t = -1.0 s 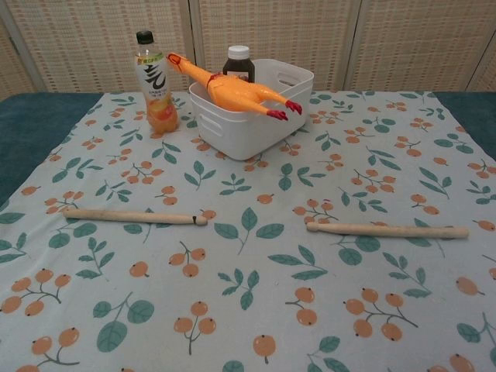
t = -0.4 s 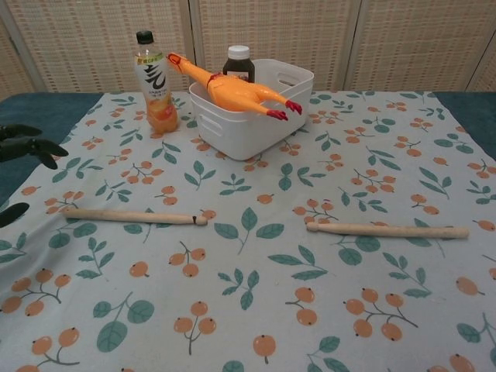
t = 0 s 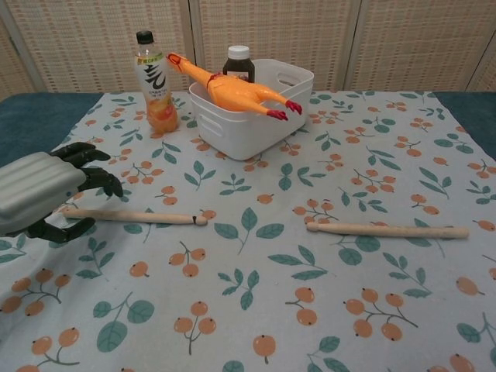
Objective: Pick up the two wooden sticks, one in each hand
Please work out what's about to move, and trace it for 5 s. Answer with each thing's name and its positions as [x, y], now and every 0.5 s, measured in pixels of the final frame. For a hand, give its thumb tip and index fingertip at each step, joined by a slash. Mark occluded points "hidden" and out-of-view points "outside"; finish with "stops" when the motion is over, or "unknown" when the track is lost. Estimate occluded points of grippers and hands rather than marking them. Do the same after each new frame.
wooden drumstick with black mark: [135, 217] [135, 217] [134, 219] [131, 222] [134, 204] [115, 190] [100, 187] [100, 190] stops
plain wooden drumstick: [388, 231] [388, 231] [388, 231] [388, 231] [388, 231] [388, 231] [388, 231] [388, 231] [391, 237] [396, 246] [397, 248]
left robot hand: [94, 220]/[121, 195] [105, 225]/[129, 204] [101, 226]/[116, 212] [98, 226]/[109, 216] [98, 211]/[108, 199] [79, 199]/[89, 187] [65, 197]/[76, 184] [64, 199]/[75, 187] stops
right robot hand: outside outside outside outside outside outside [419, 244]/[382, 198] [417, 251]/[391, 221] [416, 250]/[402, 232] [420, 252]/[409, 238] [422, 253]/[412, 240]

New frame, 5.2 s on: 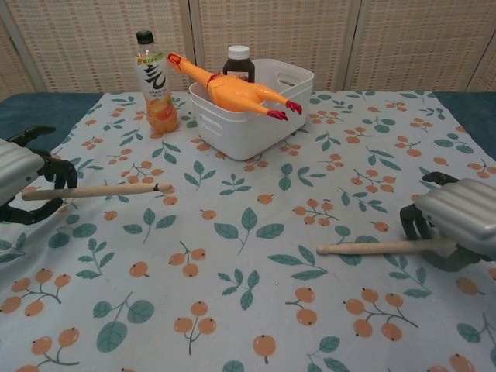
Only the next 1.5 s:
wooden drumstick with black mark: [96, 191] [93, 177] [111, 147] [170, 137]
plain wooden drumstick: [397, 247] [392, 236] [363, 189] [298, 151]
left robot hand: [61, 201]/[71, 188] [59, 191]/[68, 178] [77, 169]/[85, 155] [129, 162]/[138, 147]
right robot hand: [422, 253]/[412, 240] [418, 243]/[409, 230] [386, 201]/[379, 186] [327, 166]/[321, 150]

